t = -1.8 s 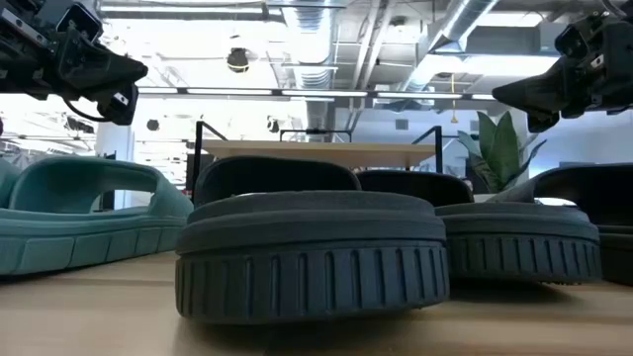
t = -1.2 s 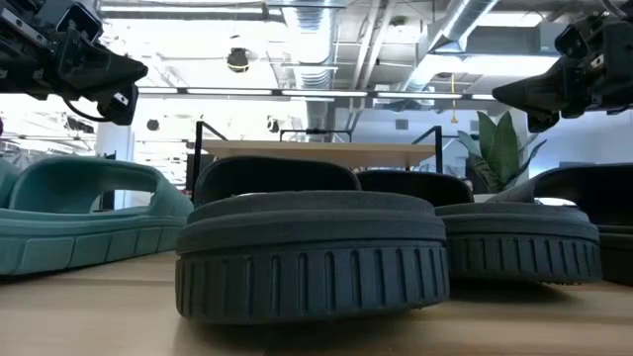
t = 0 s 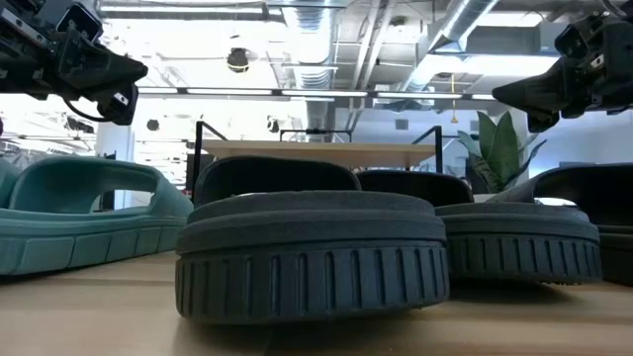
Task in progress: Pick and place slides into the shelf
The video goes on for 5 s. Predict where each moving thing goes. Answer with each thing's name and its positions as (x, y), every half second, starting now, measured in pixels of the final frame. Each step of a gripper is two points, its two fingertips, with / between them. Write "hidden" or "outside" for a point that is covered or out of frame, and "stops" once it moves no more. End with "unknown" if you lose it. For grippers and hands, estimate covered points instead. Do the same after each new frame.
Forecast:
robot's left gripper: (142, 65)/(142, 64) (159, 34)/(159, 34) (168, 62)/(168, 62) (162, 48)/(162, 48) outside outside (149, 8)/(149, 8) (152, 21)/(152, 21) (156, 29)/(156, 29) (157, 34)/(157, 34) (160, 41)/(160, 41)
robot's right gripper: (492, 95)/(492, 95) (492, 93)/(492, 93) (503, 23)/(503, 23) (510, 4)/(510, 4) outside outside outside outside/(575, 15) (621, 15)/(583, 51) outside/(610, 117) (603, 183)/(582, 175)

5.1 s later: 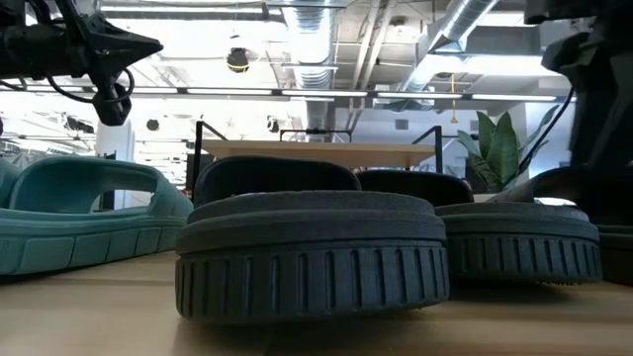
black slide sandal: (587, 218) (584, 218) (580, 219) (569, 178) (546, 104) (455, 67) (367, 49) (319, 55) (296, 70) (292, 106) (291, 115)
robot's left gripper: (160, 41)/(160, 41) (161, 50)/(161, 50) (162, 60)/(162, 60) (163, 61)/(163, 61) (165, 69)/(164, 69) (164, 67)/(164, 67) (162, 63)/(162, 63) (160, 60)/(160, 60) (165, 66)/(165, 66) (166, 68)/(166, 68) (168, 70)/(168, 70)
robot's right gripper: (590, 178)/(572, 170) (604, 198)/(579, 188) (554, 196)/(542, 188) (539, 167)/(538, 167) (504, 111)/(504, 110) (431, 58)/(431, 58) (360, 34)/(360, 34) (319, 49)/(319, 49) (296, 65)/(296, 65) (297, 94)/(297, 94) (292, 107)/(292, 107)

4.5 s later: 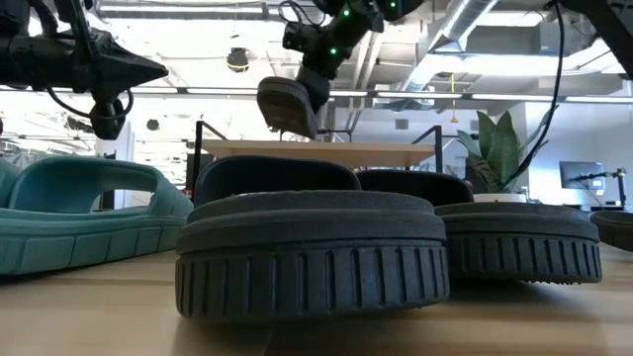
black slide sandal: (292, 106) (291, 115) (297, 108) (299, 105) (297, 103) (296, 109) (296, 120) (296, 126) stops
robot's left gripper: (166, 68)/(166, 68) (168, 70)/(168, 70) (168, 72)/(168, 72) (168, 74)/(168, 74) (169, 74)/(169, 74) (169, 75)/(169, 75) (168, 76)/(168, 76) stops
robot's right gripper: (297, 94)/(297, 94) (292, 107)/(292, 107) (298, 96)/(298, 96) (303, 102)/(303, 102) (303, 103)/(303, 103) (304, 117)/(304, 117) (296, 123)/(296, 123) (299, 127)/(300, 125) (301, 129)/(302, 127) (302, 130)/(304, 128) (297, 124)/(300, 121)

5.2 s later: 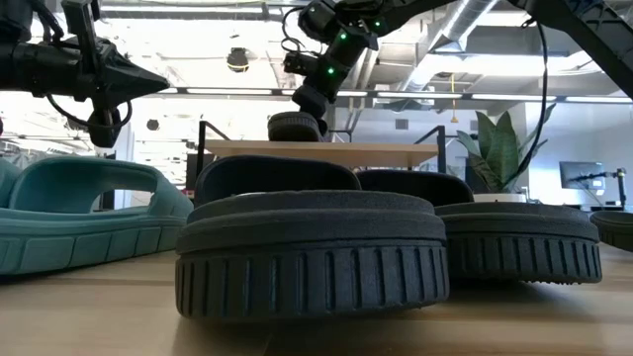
robot's right gripper: (296, 125)/(299, 121) (298, 112)/(303, 106) (335, 63)/(335, 61) (387, 4)/(383, 11) outside outside outside outside outside outside outside

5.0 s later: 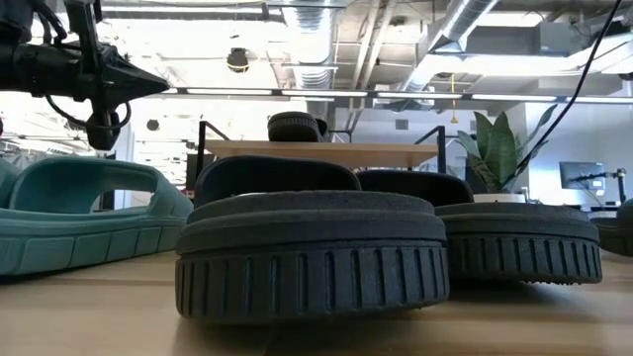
black slide sandal: (616, 231) (611, 204) (601, 168) (566, 100) (507, 56) (448, 44) (400, 57) (381, 74) (367, 97) (361, 115) (359, 117)
robot's right gripper: outside outside outside (574, 57)/(574, 57) (484, 26)/(484, 26) (434, 30)/(434, 30) (392, 52)/(392, 52) (380, 68)/(380, 68) (367, 89)/(367, 89) (358, 113)/(358, 113) (355, 113)/(355, 113)

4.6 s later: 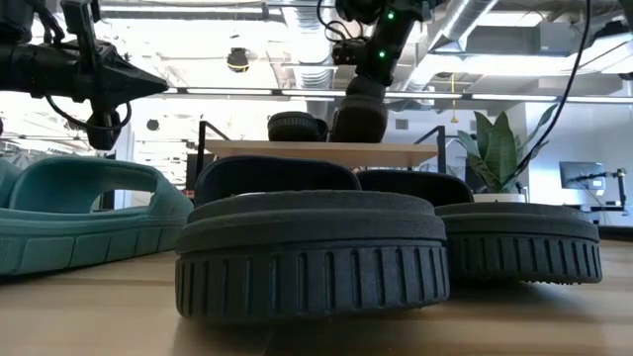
black slide sandal: (360, 116) (359, 118) (359, 122) (359, 125) (357, 126) stops

